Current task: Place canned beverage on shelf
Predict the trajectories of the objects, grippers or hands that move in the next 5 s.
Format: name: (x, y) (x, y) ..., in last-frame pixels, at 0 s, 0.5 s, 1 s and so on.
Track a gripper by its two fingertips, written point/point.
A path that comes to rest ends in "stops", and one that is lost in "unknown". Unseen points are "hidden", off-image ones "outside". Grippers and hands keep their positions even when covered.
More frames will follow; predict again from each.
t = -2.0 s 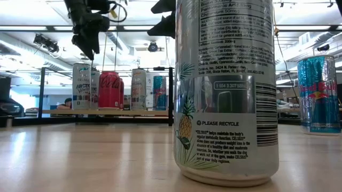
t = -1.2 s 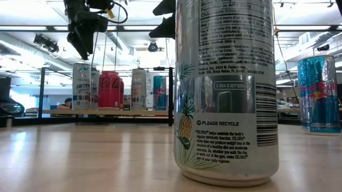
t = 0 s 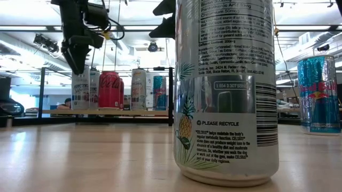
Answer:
robot's left gripper: (77, 74)/(82, 73) (73, 74)/(78, 74) (73, 75)/(77, 72) (80, 74)/(86, 73) (73, 73)/(78, 74) (65, 72)/(69, 74) (68, 73)/(74, 76) (72, 73)/(78, 76) (68, 66)/(74, 68) (87, 54)/(90, 47) (94, 47)/(93, 37)
robot's right gripper: (154, 12)/(150, 36) (154, 12)/(150, 36) (154, 13)/(150, 36) (154, 12)/(150, 36) (154, 12)/(150, 36) (154, 13)/(150, 36) (154, 12)/(150, 36) (154, 12)/(150, 35) (148, 11)/(145, 34) (117, 28)/(121, 45) (109, 44)/(116, 58)

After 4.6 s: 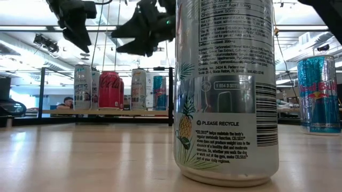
robot's left gripper: (89, 52)/(91, 45) (94, 45)/(92, 34) (106, 52)/(102, 41) (108, 69)/(103, 61) (107, 76)/(106, 71) (107, 80)/(107, 76) (100, 78)/(99, 74) (97, 63)/(94, 56) (127, 66)/(130, 60) (122, 75)/(128, 76) (119, 76)/(124, 77)
robot's right gripper: (113, 34)/(118, 50) (110, 43)/(117, 58) (133, 3)/(134, 23) outside/(153, 6) outside/(154, 10) outside/(154, 10) outside/(156, 15) outside/(160, 20) outside/(160, 20) stops

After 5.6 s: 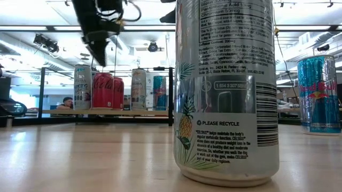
robot's left gripper: (103, 65)/(107, 66) (89, 67)/(93, 67) (92, 68)/(97, 68) (96, 73)/(101, 72) (98, 73)/(103, 73) (100, 70)/(105, 68) (110, 57)/(113, 53) (105, 46)/(101, 36) (105, 31)/(96, 19) (118, 5)/outside outside
robot's right gripper: (161, 0)/(160, 21) (161, 1)/(160, 21) (161, 1)/(160, 21) (161, 1)/(160, 21) (161, 1)/(160, 21) (161, 1)/(160, 21) outside/(165, 26) outside/(192, 17) outside outside outside

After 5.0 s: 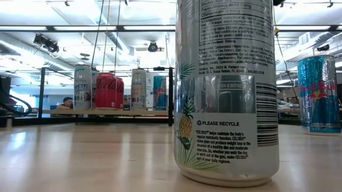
white Celsius can with pineapple print: (226, 91) (226, 91) (220, 89) (214, 87) (204, 84) (185, 78) (176, 85) (172, 90) (162, 91) (161, 91) (159, 90)
robot's right gripper: outside outside/(243, 0) outside/(220, 8) outside/(198, 28) outside/(190, 31) (194, 0)/(185, 39) (170, 55)/(184, 66) (166, 65)/(181, 75) (158, 67)/(172, 79) (155, 65)/(170, 78) (159, 36)/(172, 57)

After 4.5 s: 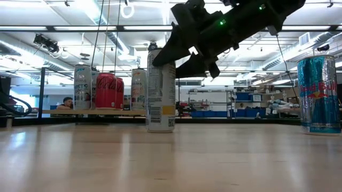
white Celsius can with pineapple print: (161, 91) (159, 90) (159, 90) (159, 90) (159, 90) (160, 90) (158, 89) (148, 85) (136, 80) (136, 80) (143, 83)
robot's left gripper: outside outside (158, 22)/(166, 4) (160, 45)/(172, 33) (159, 58)/(171, 50) (158, 65)/(169, 60) (163, 67)/(165, 61) (162, 54)/(143, 49) (150, 41)/(117, 33) (156, 45)/(127, 34) (164, 54)/(139, 48)
robot's right gripper: (155, 65)/(170, 78) (159, 36)/(172, 57) (190, 16)/(199, 35) (195, 19)/(202, 35) (195, 19)/(203, 36) (196, 16)/(201, 35) (196, 16)/(201, 35) (193, 22)/(199, 40) stops

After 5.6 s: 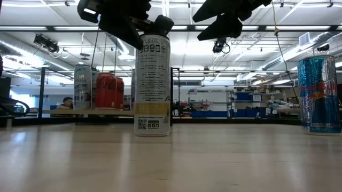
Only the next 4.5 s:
white Celsius can with pineapple print: (153, 86) (153, 86) (163, 87) (163, 87) (163, 87) (163, 87) (163, 88) (162, 88) (158, 84) (158, 83)
robot's left gripper: (167, 52)/(143, 46) (169, 53)/(143, 47) (175, 49)/(159, 39) (173, 46)/(176, 22) (166, 50)/(175, 32) (167, 63)/(176, 46) (167, 66)/(176, 50) (167, 67)/(171, 57) (168, 60)/(152, 50) (170, 54)/(144, 51)

